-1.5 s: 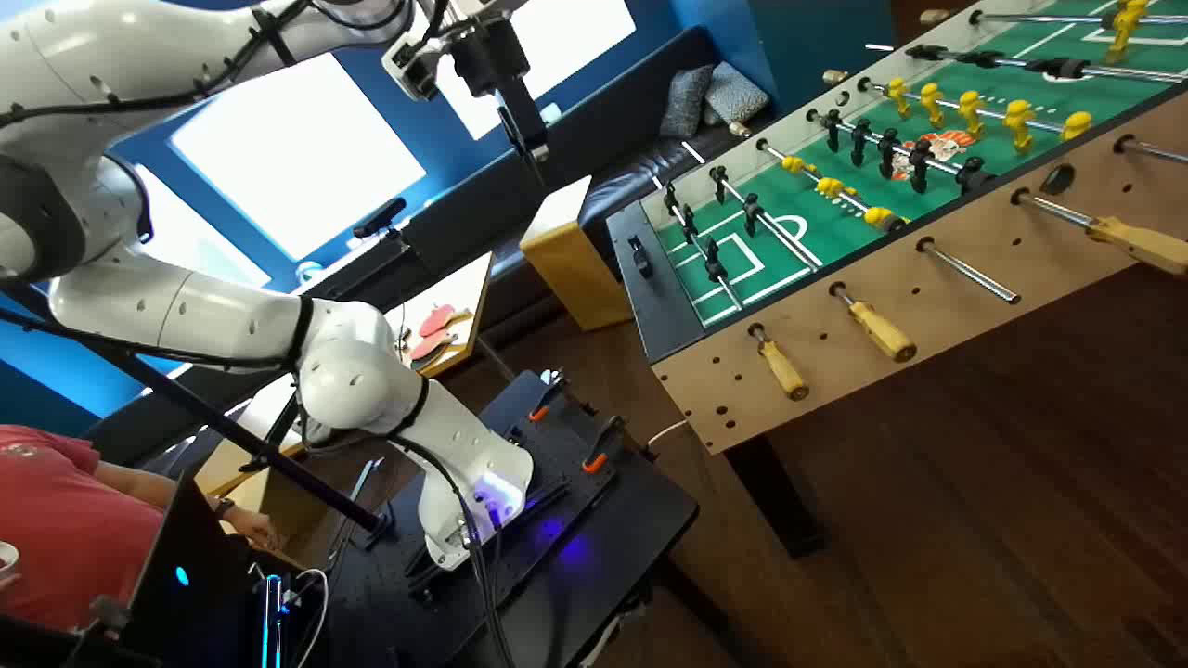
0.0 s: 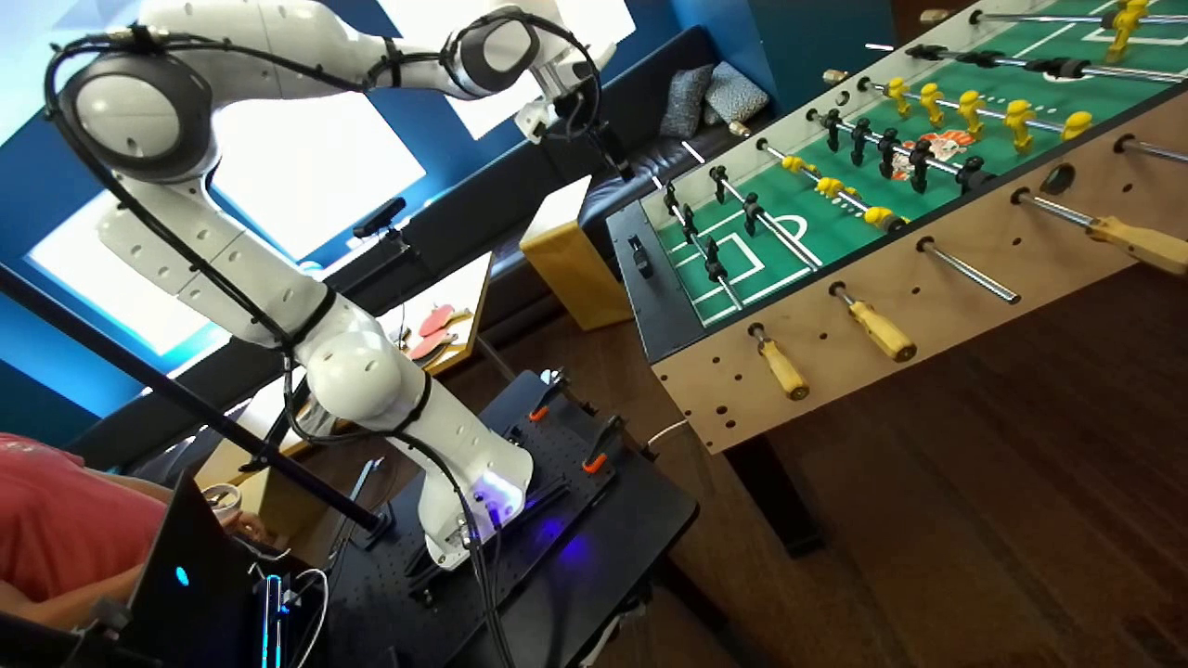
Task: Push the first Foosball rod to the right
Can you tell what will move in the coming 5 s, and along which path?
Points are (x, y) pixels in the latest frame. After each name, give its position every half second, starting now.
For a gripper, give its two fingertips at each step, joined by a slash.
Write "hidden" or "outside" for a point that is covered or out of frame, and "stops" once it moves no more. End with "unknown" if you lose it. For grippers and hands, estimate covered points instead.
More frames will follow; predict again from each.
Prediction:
gripper: (631, 177)/(615, 164) (647, 198)/(634, 185) (645, 202)/(633, 188) (654, 223)/(645, 208) (681, 241)/(673, 224) (698, 244)/(685, 230) (710, 244)/(694, 231) (716, 247)/(700, 233) (721, 248)/(713, 242) (722, 249)/(718, 244) (726, 255)/(722, 250)

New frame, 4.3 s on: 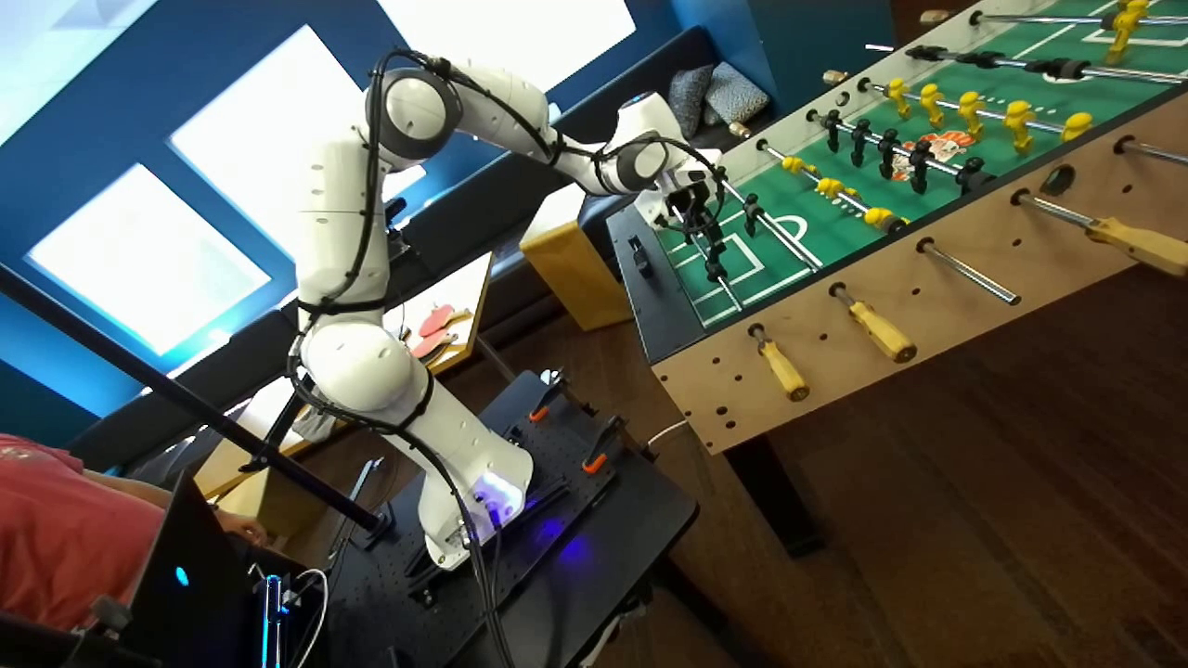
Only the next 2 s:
foosball rod with black players and wooden handle: (731, 293) (735, 298) (747, 316) (763, 340) (767, 345)
gripper: (722, 248)/(718, 244) (724, 251)/(720, 247) (733, 265)/(729, 260) (749, 287)/(744, 281) (750, 290)/(745, 283)

